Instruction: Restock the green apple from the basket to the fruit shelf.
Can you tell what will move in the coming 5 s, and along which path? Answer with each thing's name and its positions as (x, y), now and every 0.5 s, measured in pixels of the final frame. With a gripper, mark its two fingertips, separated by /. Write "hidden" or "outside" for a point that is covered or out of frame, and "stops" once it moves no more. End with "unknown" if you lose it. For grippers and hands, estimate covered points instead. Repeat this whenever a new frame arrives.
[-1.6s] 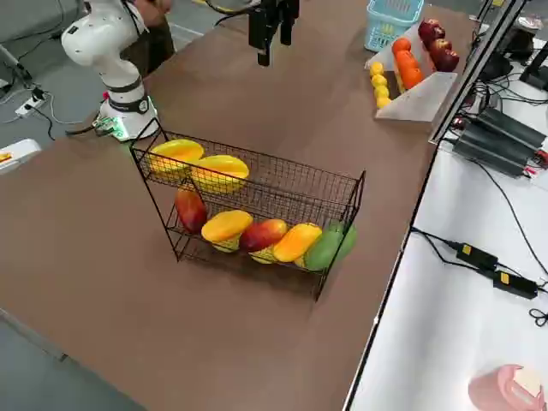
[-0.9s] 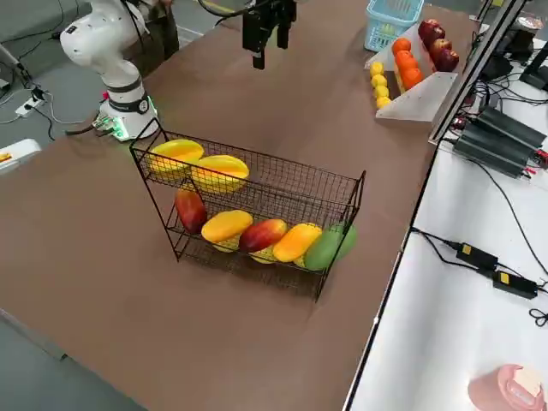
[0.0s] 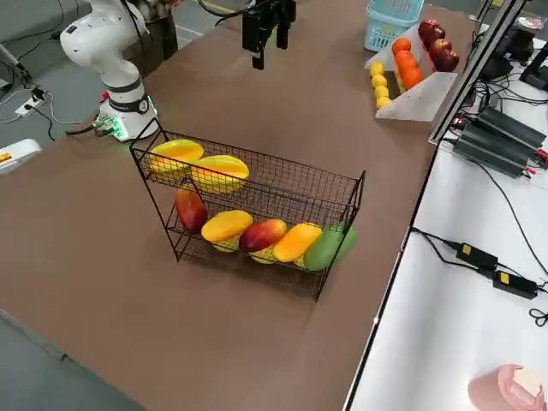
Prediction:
left gripper: (258, 68)/(282, 47) (258, 68)/(282, 47) (259, 68)/(282, 47) (258, 68)/(282, 48) (257, 69)/(281, 48) (257, 69)/(281, 49) (258, 69)/(282, 48) (260, 70)/(284, 50) (265, 74)/(286, 54) (275, 72)/(290, 51) (285, 69)/(293, 49)

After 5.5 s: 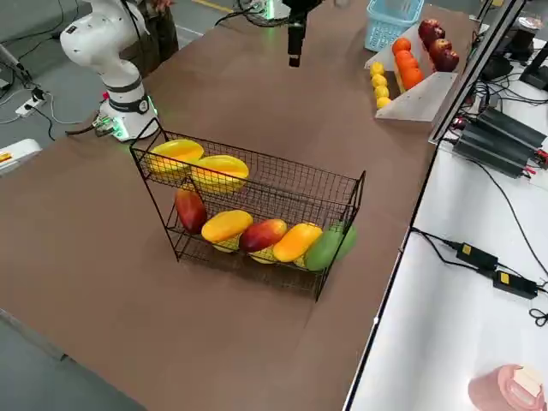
green apple: hidden hidden hidden (363, 21) (353, 26) (343, 32) (335, 38) (330, 42) (332, 47) (335, 52) (338, 55)
left gripper: (295, 66)/(297, 46) (325, 57)/(308, 33) (355, 49)/(319, 20) (353, 62)/(325, 47) (351, 59)/(323, 44) (348, 56)/(321, 40) (346, 53)/(320, 38) (342, 52)/(317, 38) (343, 56)/(319, 41) (346, 63)/(322, 45) (347, 68)/(328, 49)
right gripper: outside outside outside (367, 14)/(360, 8) (357, 20)/(351, 13) (347, 27)/(343, 19) (337, 33)/(336, 24) (332, 38)/(331, 28) outside outside outside

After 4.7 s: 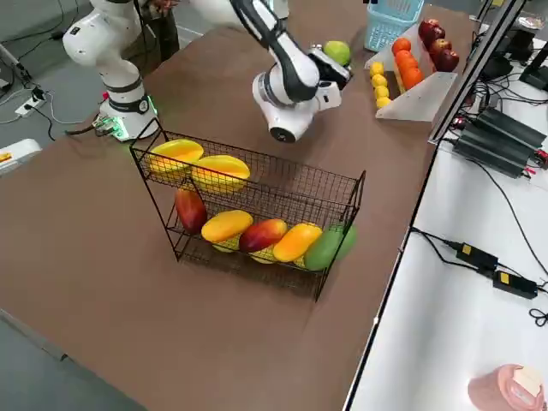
green apple: (337, 54) (339, 56) (342, 58) (326, 61) (297, 65) (279, 78) (278, 104) (277, 129) (276, 150) (275, 161) (273, 173)
left gripper: (348, 65)/(324, 47) (347, 70)/(332, 50) (347, 74)/(339, 52) (328, 80)/(326, 56) (297, 87)/(298, 61) (280, 101)/(280, 73) (283, 126)/(277, 98) (286, 151)/(275, 122) (287, 168)/(273, 139) (287, 172)/(272, 143) (286, 176)/(272, 147)

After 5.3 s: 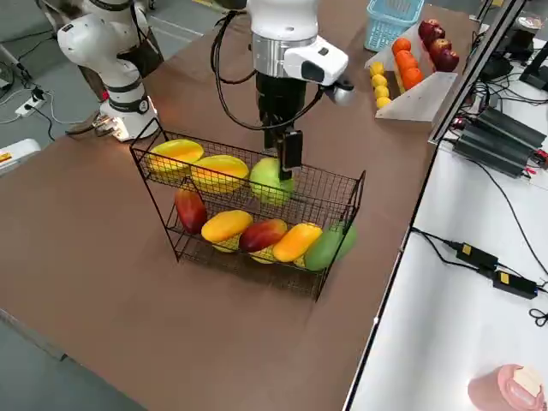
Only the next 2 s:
left gripper: (286, 178)/(271, 150) (291, 153)/(289, 127) (291, 121)/(297, 98) (287, 86)/(301, 66) (283, 50)/(304, 34)

